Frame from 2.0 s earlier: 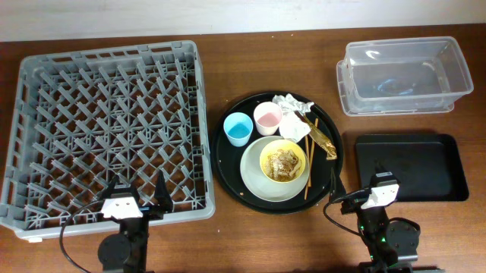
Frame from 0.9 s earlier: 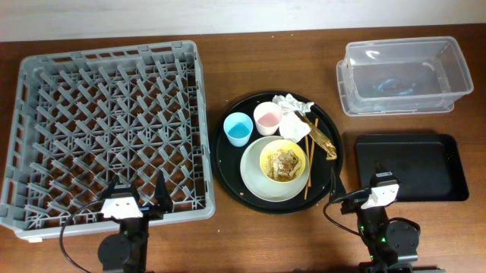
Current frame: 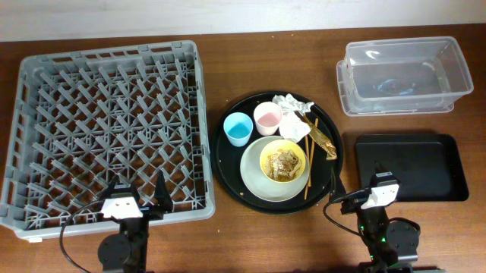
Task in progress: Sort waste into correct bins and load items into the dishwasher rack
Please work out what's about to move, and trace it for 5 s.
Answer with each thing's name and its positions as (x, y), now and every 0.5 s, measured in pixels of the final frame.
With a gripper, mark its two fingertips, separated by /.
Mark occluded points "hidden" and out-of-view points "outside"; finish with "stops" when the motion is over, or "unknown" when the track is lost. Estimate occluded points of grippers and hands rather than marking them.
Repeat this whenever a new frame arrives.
robot's left gripper: (118, 176)/(158, 172) (118, 176)/(158, 172) (118, 176)/(158, 172) (144, 164)/(184, 178) (157, 162)/(198, 193) (175, 122)/(207, 150) (231, 138)/(263, 161) (246, 117)/(281, 139) (254, 124)/(271, 133) (244, 131)/(258, 140) (245, 138)/(254, 143)

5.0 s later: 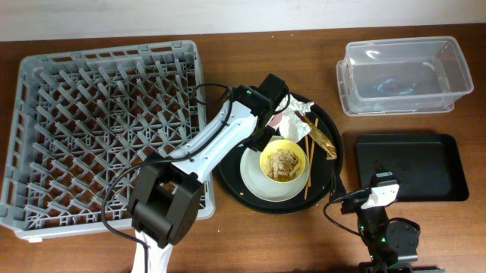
blue cup: hidden hidden hidden (144, 68) (118, 90) (116, 99) (116, 103) (102, 115) (102, 122) (102, 125) (96, 128)
robot's left gripper: (245, 138)/(254, 143) (248, 139)/(248, 139) (253, 105)/(253, 105) (150, 58)/(150, 58) (110, 79)/(110, 79) (104, 92)/(104, 92) (103, 99)/(103, 99) (88, 128)/(91, 120) (74, 119)/(74, 119) (119, 104)/(119, 104) (108, 112)/(108, 112)

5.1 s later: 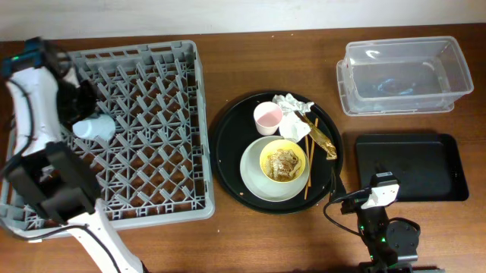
blue cup: (95, 128) (105, 124) (105, 124) (105, 124) (105, 124) (105, 124) (105, 124) (105, 124) (105, 124) hidden (105, 124)
pink cup: (268, 118) (268, 118) (268, 118) (268, 118) (268, 118) (269, 119) (269, 120) (267, 115) (256, 87) (158, 55) (118, 75)
large crumpled white napkin: (294, 127) (294, 127) (294, 127) (294, 127) (294, 127) (294, 127) (294, 127) (292, 126) (285, 123) stops
robot's left gripper: (98, 116)/(98, 116) (79, 96)/(79, 96) (198, 80)/(215, 80) (281, 105)/(296, 116) (275, 121)/(283, 127) (274, 126)/(280, 130) (274, 126)/(278, 129) (274, 128)/(277, 130) (273, 95)/(273, 95) (158, 42)/(158, 42) (121, 75)/(121, 75)

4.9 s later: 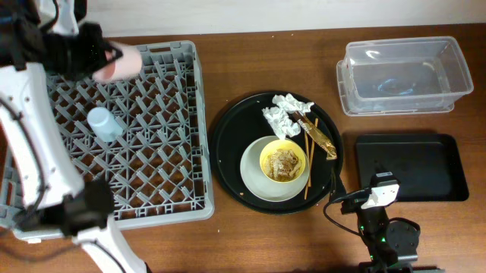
pink cup: (118, 63) (119, 124) (122, 127) (109, 143) (101, 149) (101, 156) (101, 157) (100, 159) (98, 162) stops
robot's left gripper: (122, 55)/(122, 55) (116, 114)/(116, 114) (113, 123)/(113, 123) (97, 140)/(97, 135) (86, 153)/(88, 144) (58, 141)/(58, 141) (114, 132)/(114, 132) (110, 143)/(110, 143) (83, 156)/(83, 156) (105, 125)/(105, 125) (212, 97)/(241, 101)

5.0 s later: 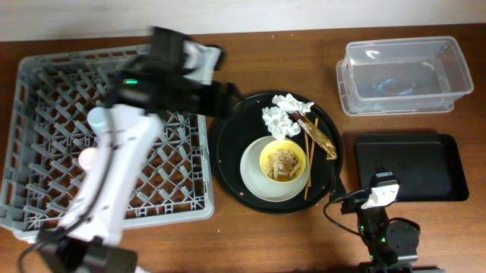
large crumpled white napkin: (281, 122) (281, 122) (281, 122) (281, 122) (279, 123) (275, 124) (275, 125) hidden hidden hidden (374, 55)
robot's left gripper: (212, 97)/(241, 101) (249, 129)/(276, 128) (254, 123)/(277, 121) (131, 95)/(168, 76) (63, 122)/(94, 92) stops
robot's right gripper: (335, 168)/(374, 162) (335, 168)/(374, 162) (335, 168)/(374, 162) (335, 168)/(374, 162) (316, 180)/(344, 161) (325, 149)/(358, 142) (245, 132)/(277, 118) (255, 145)/(281, 129) (256, 144)/(266, 134) (261, 111)/(261, 111) (392, 33)/(392, 33)

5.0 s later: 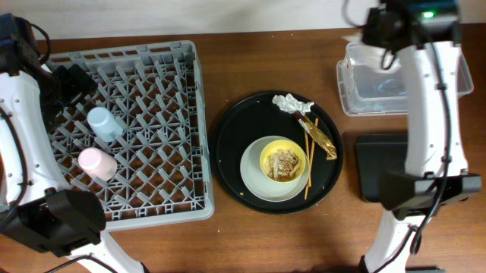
large crumpled white napkin: (374, 55) (376, 64) (377, 68) stops
small crumpled white napkin: (292, 104) (292, 104) (292, 104) (292, 104) (292, 104) (292, 104) (292, 104) (291, 99) hidden (395, 82) (395, 82)
robot's right gripper: (392, 33)/(392, 33) (384, 32)/(422, 47) (275, 76)/(309, 66) (281, 103)/(300, 93) (290, 101)/(290, 101) (314, 48)/(331, 46) (276, 116)/(300, 106) (295, 97)/(295, 97) (373, 44)/(373, 44) (358, 50)/(392, 63) (288, 91)/(322, 87)

